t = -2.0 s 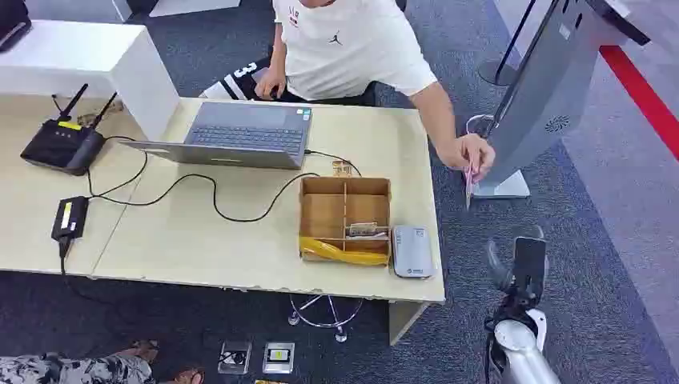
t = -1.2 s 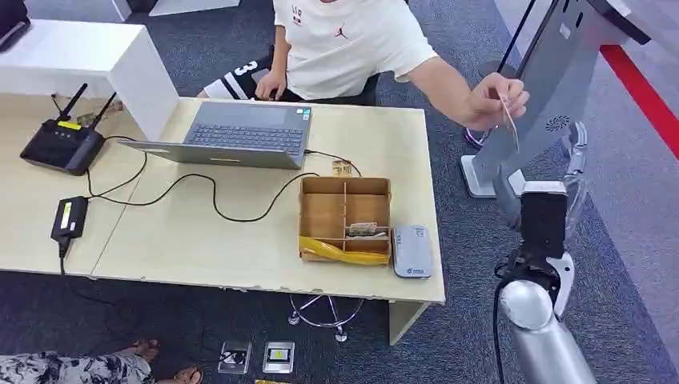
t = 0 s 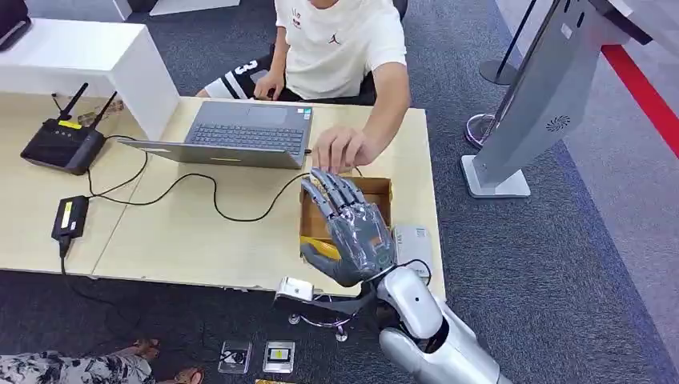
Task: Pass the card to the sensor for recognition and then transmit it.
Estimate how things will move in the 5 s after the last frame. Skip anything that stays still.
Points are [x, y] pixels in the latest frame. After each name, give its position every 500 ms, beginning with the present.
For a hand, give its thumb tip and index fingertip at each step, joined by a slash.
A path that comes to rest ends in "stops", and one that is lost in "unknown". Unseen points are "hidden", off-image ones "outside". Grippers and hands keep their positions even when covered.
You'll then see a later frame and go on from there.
gold printed card: hidden [307, 207] [307, 220] [310, 216] [318, 210] [353, 208] [405, 212] [427, 223] [444, 238] [447, 250] [443, 233]
grey five-fingered robot hand: [302, 247]/[303, 181] [299, 248]/[296, 186] [304, 244]/[302, 177] [309, 226]/[306, 188] [324, 210]/[316, 203] [355, 211]/[345, 202] [405, 216]/[395, 208] [427, 226]/[419, 219] [444, 240]/[439, 233] [451, 253]/[443, 244] [450, 237]/[441, 229]
human hand on the right: [328, 168]/[316, 170] [311, 181]/[298, 185] [308, 200]/[296, 204] [312, 202]/[301, 207] [328, 182]/[320, 190] [370, 120]/[370, 131] [365, 144]/[363, 156] [363, 146]/[361, 159] [362, 148]/[359, 162] [370, 153]/[367, 167] [393, 164]/[393, 179]

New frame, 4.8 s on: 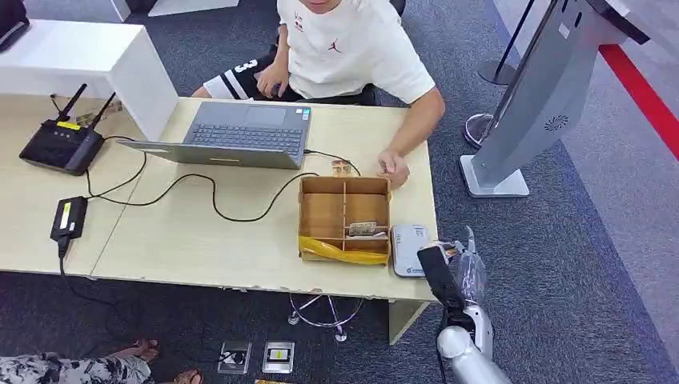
gold printed card: [443, 251] [443, 206] [403, 126] [373, 130] [314, 98] hidden hidden hidden hidden hidden hidden
dark blue smartphone: [271, 84] [275, 77] [272, 77] [272, 76] [269, 66] [264, 61] [263, 59] [264, 66] [266, 77] stops
grey five-fingered robot hand: [449, 254]/[440, 245] [451, 213]/[441, 206] [417, 128]/[402, 123] [379, 135]/[370, 126] [363, 159]/[389, 110] [332, 184]/[343, 107] [292, 218]/[296, 143] [310, 233]/[313, 170] [331, 237]/[332, 182] [335, 242]/[335, 189] [337, 242]/[337, 189]
human hand on the right: [382, 160]/[380, 175] [408, 169]/[412, 185] [382, 106]/[373, 133] [367, 114]/[356, 127] [327, 92]/[324, 100] [324, 121]/[322, 128] [321, 127]/[321, 140] stops
human hand on the left: [280, 93]/[266, 97] [268, 78]/[259, 77] [269, 76]/[259, 76] [271, 75]/[260, 76] [264, 62]/[256, 60] [261, 58]/[252, 57] [257, 60]/[246, 57] [267, 72]/[254, 71] [270, 89]/[258, 90] [265, 74]/[255, 78] [278, 37]/[269, 36]

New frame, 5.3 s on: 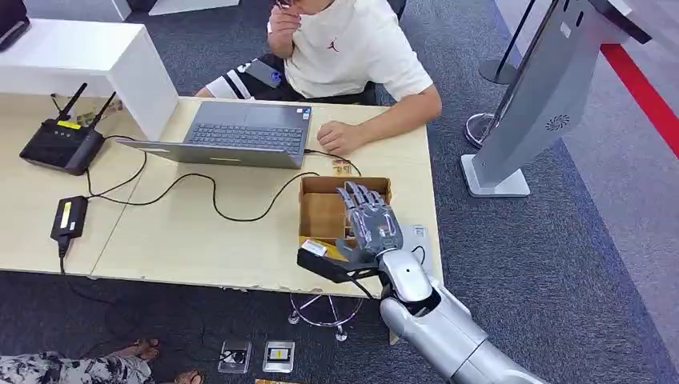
gold printed card: hidden [363, 228] [363, 228] [363, 228] [363, 228] [363, 228] hidden hidden [359, 197] [366, 176] [369, 155]
grey five-fingered robot hand: [338, 241]/[338, 189] [351, 241]/[355, 191] [360, 238]/[362, 192] [357, 241]/[358, 201] [356, 239]/[354, 214] [356, 236]/[351, 228] [353, 237]/[349, 230] [352, 239]/[347, 232] [357, 216]/[351, 211] [382, 179]/[369, 176] [391, 156]/[376, 153]
human hand on the right: [320, 129]/[319, 139] [320, 129]/[319, 139] [320, 129]/[319, 139] [320, 129]/[319, 139] [320, 129]/[319, 139] [320, 129]/[319, 139] [320, 129]/[319, 139] [320, 129]/[319, 139] [320, 127]/[319, 137] [325, 124]/[323, 136] [339, 125]/[336, 138]
human hand on the left: [290, 13]/[280, 7] [300, 21]/[292, 18] [298, 25]/[291, 21] [300, 25]/[293, 20] [296, 30]/[290, 26] [291, 36]/[283, 31] [291, 37]/[283, 33] [291, 37]/[283, 33] [289, 36]/[281, 32] [282, 32]/[272, 32] [275, 27]/[264, 32]

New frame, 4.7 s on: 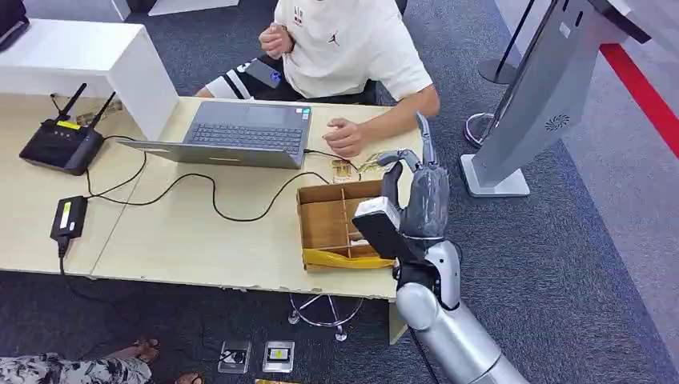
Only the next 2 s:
gold printed card: [371, 162] [367, 150] [364, 140] hidden [337, 167]
grey five-fingered robot hand: [397, 165]/[379, 162] [387, 150]/[375, 146] [376, 140]/[374, 126] [384, 161]/[413, 112] [483, 202]/[520, 169]
human hand on the right: [329, 123]/[325, 137] [346, 127]/[343, 139] [357, 132]/[354, 144] [346, 147]/[342, 159] [346, 159]/[346, 176]
human hand on the left: [278, 29]/[266, 32] [273, 26]/[263, 32] [272, 27]/[262, 34] [282, 37]/[271, 41] [285, 40]/[279, 47]

